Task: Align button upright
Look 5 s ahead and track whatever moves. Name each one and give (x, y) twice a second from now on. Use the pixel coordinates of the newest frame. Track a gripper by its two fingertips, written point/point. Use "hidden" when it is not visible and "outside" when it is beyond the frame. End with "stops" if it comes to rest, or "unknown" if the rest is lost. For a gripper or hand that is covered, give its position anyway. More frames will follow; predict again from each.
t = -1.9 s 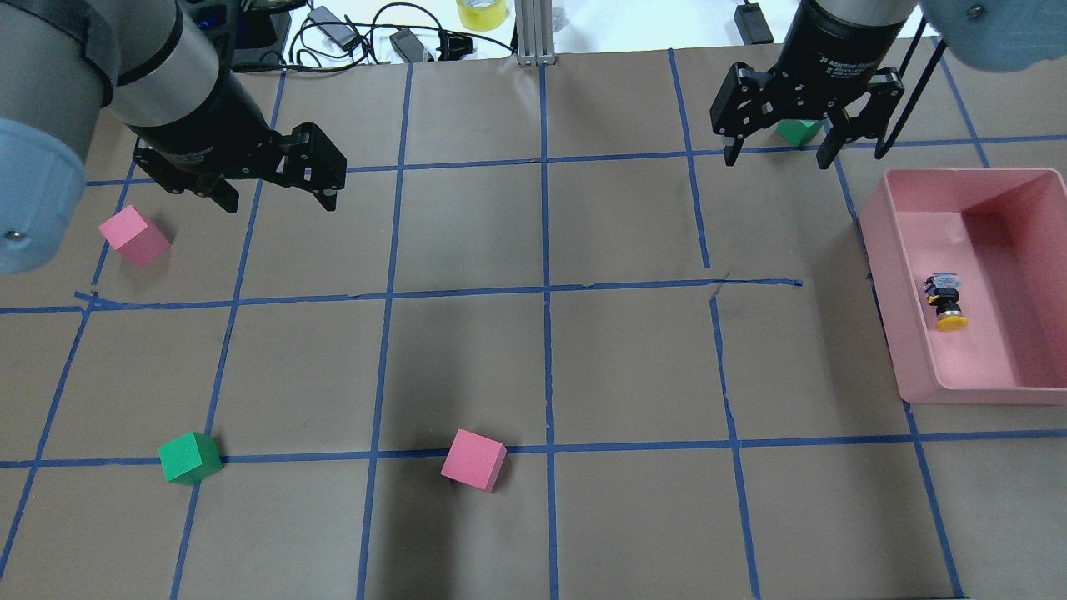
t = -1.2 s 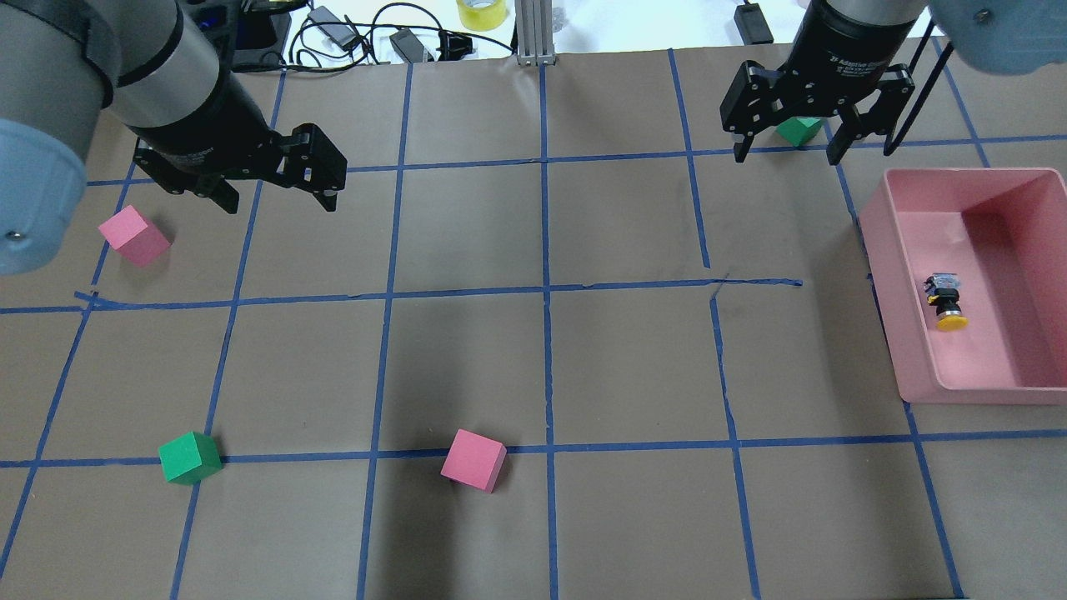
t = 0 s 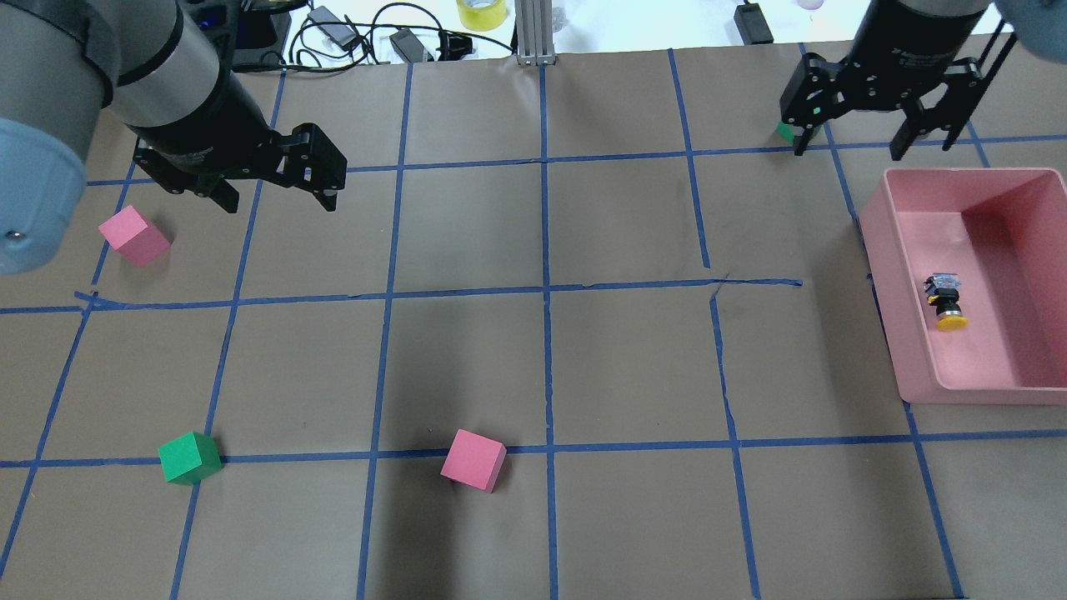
yellow-capped black push button: (945, 302) (945, 302) (945, 302) (945, 302) (945, 302) (945, 302) (947, 300) (959, 293) (982, 276) (920, 239) (852, 203)
robot's right gripper: (800, 150)/(889, 155) (909, 167)/(995, 173) (948, 211)/(1026, 216) (945, 246)/(1019, 253) (940, 265)/(1009, 274) (929, 279)/(995, 288) (920, 288)/(984, 297) (931, 295)/(961, 299) (955, 271)/(985, 274) (1005, 217)/(1040, 220) (901, 175)/(935, 178)

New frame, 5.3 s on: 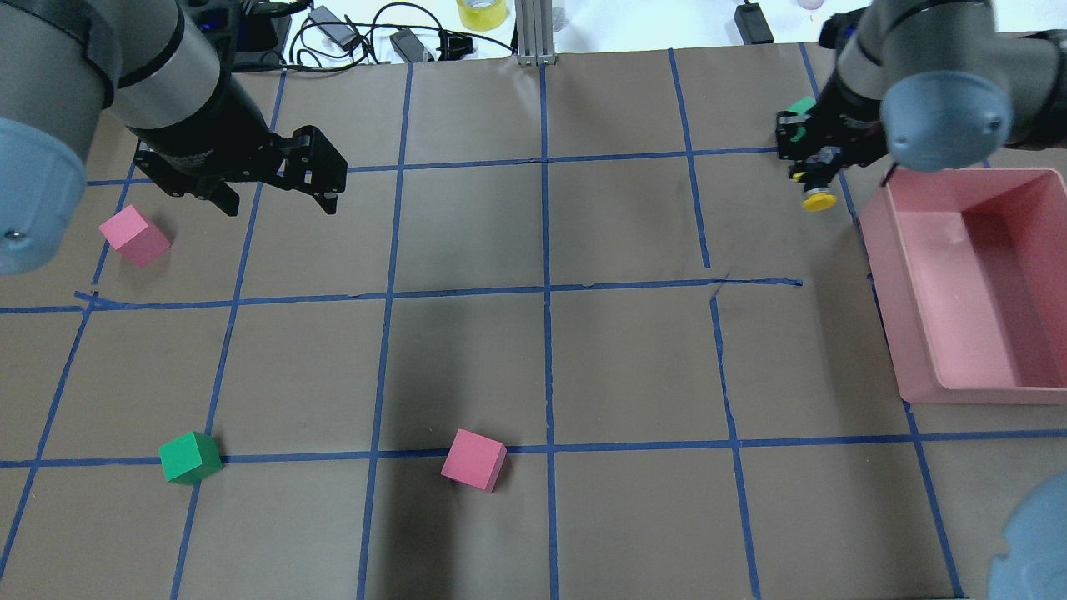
yellow-capped black push button: (815, 183) (668, 183) (578, 198) (540, 214) (533, 227) stops
robot's right gripper: (794, 172)/(825, 176) (645, 173)/(673, 176) (557, 190)/(583, 194) (520, 211)/(544, 216) (515, 219)/(550, 226) (528, 180)/(586, 194) (641, 149)/(706, 166) (714, 161)/(790, 177) (739, 171)/(823, 186) (751, 181)/(838, 194) (751, 181)/(838, 194)

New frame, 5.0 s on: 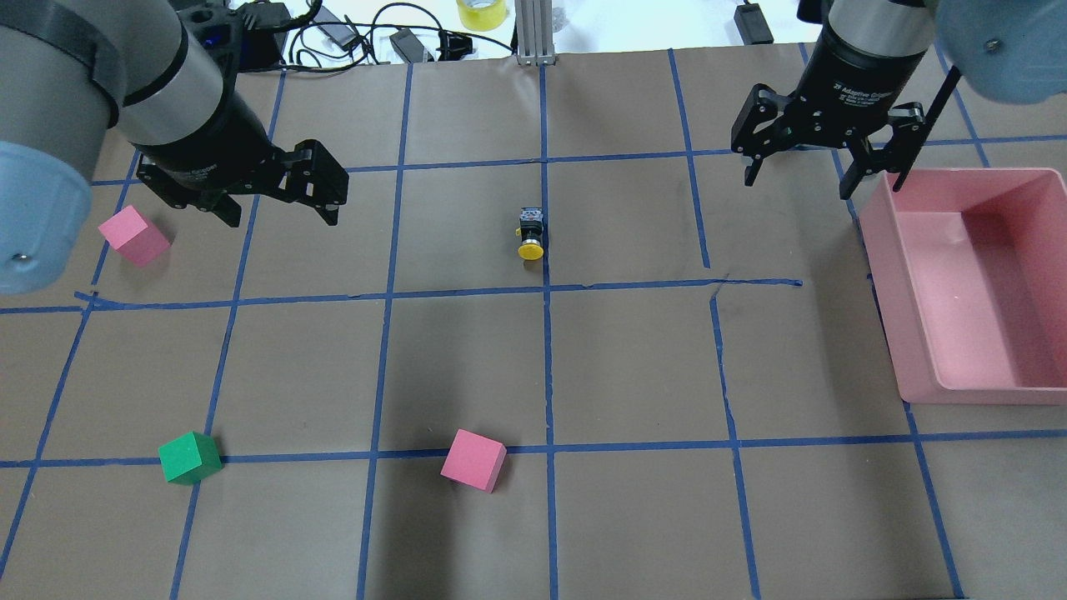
robot's left gripper: (242, 219)/(331, 217) (242, 219)/(331, 217) (242, 220)/(331, 217) (245, 222)/(334, 219) (273, 234)/(359, 228) (340, 231)/(418, 227) (421, 248)/(489, 246) (455, 258)/(517, 258) (471, 252)/(529, 254) (483, 245)/(539, 244) (488, 244)/(542, 240)
robot's right gripper: (751, 181)/(838, 194) (751, 181)/(838, 193) (751, 181)/(838, 193) (751, 181)/(838, 193) (751, 181)/(838, 193) (750, 184)/(837, 197) (746, 203)/(831, 215) (746, 204)/(830, 217) (747, 199)/(832, 213) stops

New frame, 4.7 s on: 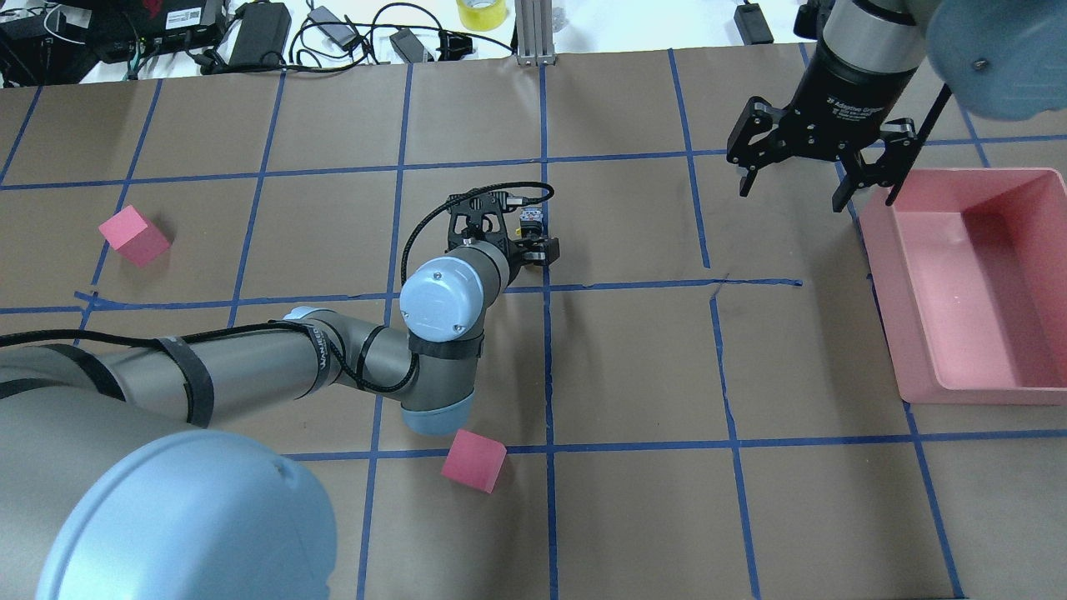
yellow-capped black push button: (530, 233) (530, 233) (530, 233) (532, 235) (532, 229) (535, 208) hidden (539, 247) (541, 254) (544, 261) (547, 268)
robot's left gripper: (486, 243)/(541, 240) (490, 246)/(544, 242) (500, 251)/(549, 248) (512, 254)/(550, 252) (520, 249)/(544, 248) (523, 229)/(548, 228) (515, 228)/(542, 226) (530, 264)/(556, 253) (545, 277)/(566, 258) (556, 277)/(575, 257) (543, 279)/(562, 259)
robot's right gripper: (746, 192)/(831, 206) (748, 191)/(833, 205) (748, 174)/(831, 187) (747, 183)/(830, 195) (748, 192)/(832, 205) (764, 208)/(849, 218) (771, 224)/(855, 234) (760, 234)/(842, 244) (749, 250)/(830, 261) (749, 261)/(830, 270) (747, 261)/(827, 271)

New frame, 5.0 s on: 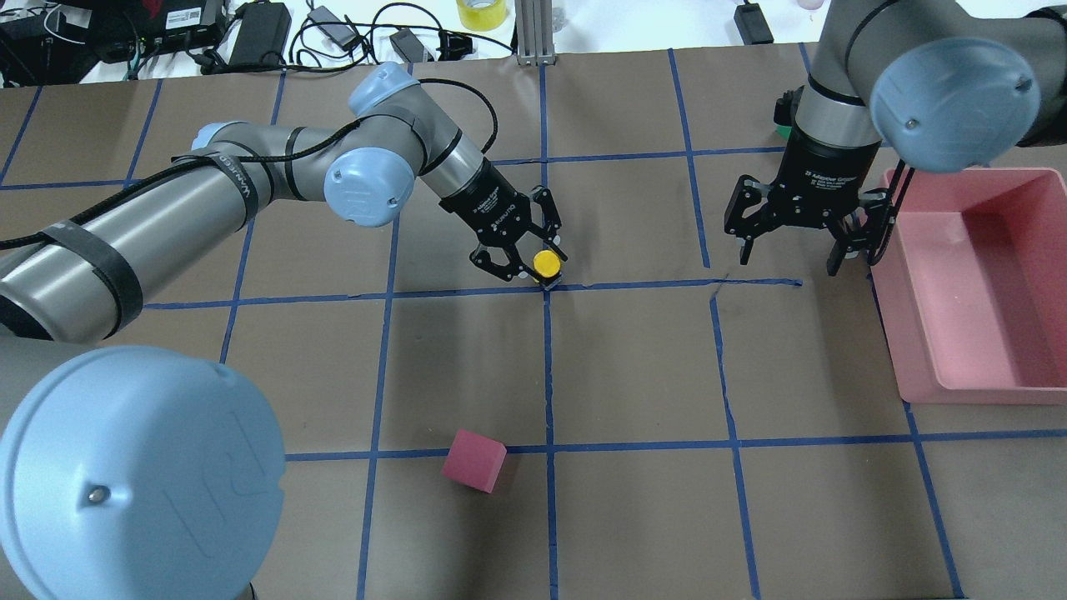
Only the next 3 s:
robot's left gripper: (543, 279)/(562, 259) (534, 281)/(559, 255) (489, 261)/(535, 215) (413, 235)/(477, 196) (296, 196)/(377, 183) (247, 162)/(332, 160) (241, 167)/(326, 166)

